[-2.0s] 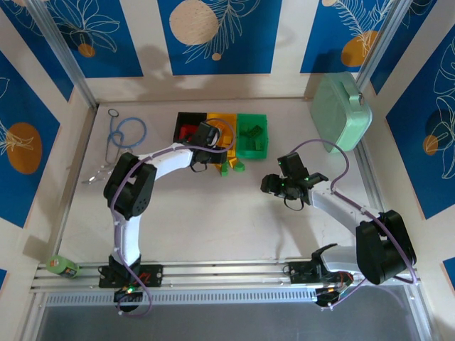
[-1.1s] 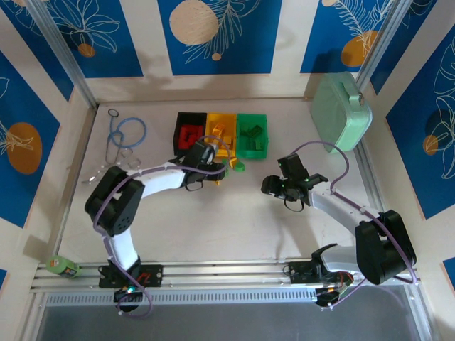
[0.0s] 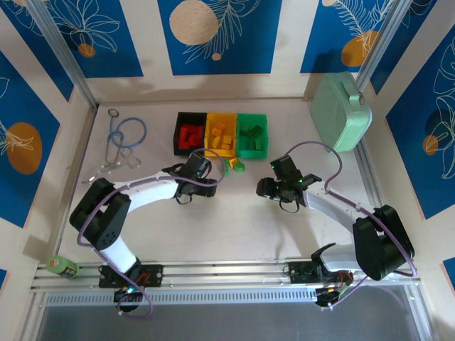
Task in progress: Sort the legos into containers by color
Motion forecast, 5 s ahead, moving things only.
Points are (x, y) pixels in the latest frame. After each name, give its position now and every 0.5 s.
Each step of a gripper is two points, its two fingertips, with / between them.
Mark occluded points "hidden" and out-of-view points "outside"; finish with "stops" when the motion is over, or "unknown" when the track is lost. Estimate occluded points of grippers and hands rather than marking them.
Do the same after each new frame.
robot's left gripper: (191, 183)/(211, 187) (194, 185)/(213, 190) (198, 185)/(212, 188) (209, 152)/(223, 154) (213, 133)/(227, 136) (206, 131)/(224, 134) (184, 160)/(203, 162) (169, 181)/(188, 181) (166, 184)/(185, 185) stops
robot's right gripper: (262, 190)/(275, 193) (262, 189)/(275, 192) (262, 189)/(275, 192) (262, 189)/(275, 192) (263, 188)/(276, 191) (263, 190)/(276, 193) (247, 168)/(260, 170) (231, 154)/(241, 155) (230, 158)/(238, 158) (231, 160)/(238, 159) (232, 176)/(239, 175)

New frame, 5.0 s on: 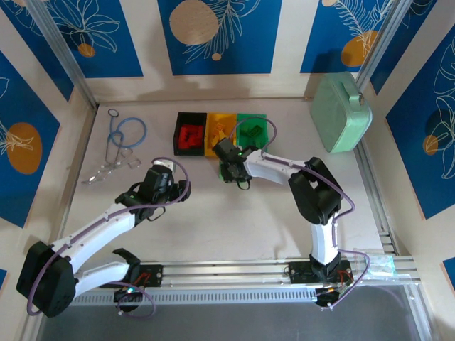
small yellow lego brick: hidden (232, 175) (232, 176) (231, 180) (231, 183) (233, 184) (233, 184) (232, 185) hidden (222, 141) hidden
robot's left gripper: (166, 184)/(185, 185) (165, 184)/(185, 184) (165, 183)/(185, 184) (165, 183)/(184, 184) (165, 183)/(184, 184) (164, 183)/(184, 183) (163, 185)/(183, 185) (163, 185)/(183, 186) (163, 185)/(183, 186) (163, 188)/(182, 188) (169, 195)/(188, 197)
robot's right gripper: (232, 176)/(239, 175) (231, 165)/(242, 164) (227, 172)/(239, 170) (226, 175)/(237, 172) (229, 176)/(237, 175) (232, 172)/(238, 171) (224, 177)/(239, 173) (227, 184)/(238, 181) (226, 176)/(233, 174) (217, 134)/(225, 132) (216, 142)/(236, 137)

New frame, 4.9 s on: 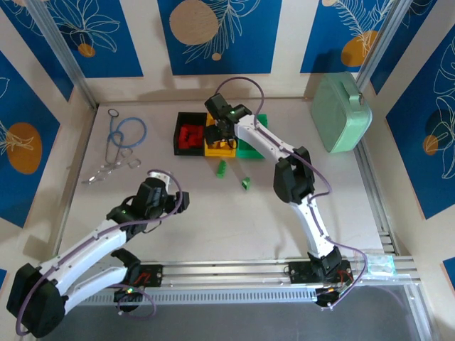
long green lego brick: (221, 169) (221, 169) (221, 169) (221, 169) (221, 169) hidden hidden hidden hidden (254, 142) (254, 142)
small green lego brick: (246, 183) (246, 183) (246, 183) hidden hidden hidden (245, 142) stops
robot's left gripper: (166, 194)/(185, 195) (188, 183)/(206, 186) (202, 172)/(219, 174) (205, 171)/(221, 173) (208, 170)/(225, 173) (210, 171)/(227, 174) (219, 169)/(225, 171) (237, 153)/(241, 154) (255, 127)/(260, 129) (245, 126)/(261, 133) (208, 118)/(231, 128)
robot's right gripper: (213, 139)/(232, 134) (237, 172)/(256, 168) (239, 185)/(253, 183) (244, 168)/(251, 167) (248, 136)/(258, 136) (243, 138)/(262, 136) (257, 189)/(276, 188) (259, 208)/(277, 209) (258, 208)/(276, 209) (262, 205)/(283, 206) (261, 183)/(284, 183)

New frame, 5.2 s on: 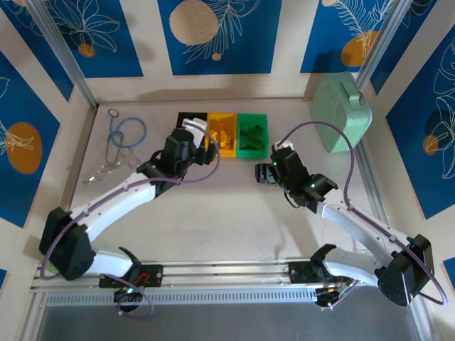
robot's left gripper: (187, 132)/(212, 141) (140, 153)/(169, 156) (119, 178)/(149, 175) (109, 192)/(138, 185) (106, 196)/(135, 186) (102, 193)/(129, 182) (105, 190)/(131, 179) (116, 177)/(142, 170) (130, 166)/(156, 165) (128, 158)/(153, 158) (130, 162)/(155, 161)
robot's right gripper: (263, 167)/(286, 165) (277, 162)/(306, 157) (299, 186)/(327, 186) (298, 190)/(326, 191) (306, 183)/(333, 188) (312, 178)/(339, 185) (316, 174)/(341, 183) (310, 175)/(333, 183) (289, 163)/(313, 162) (289, 159)/(313, 159) (293, 157)/(316, 158)

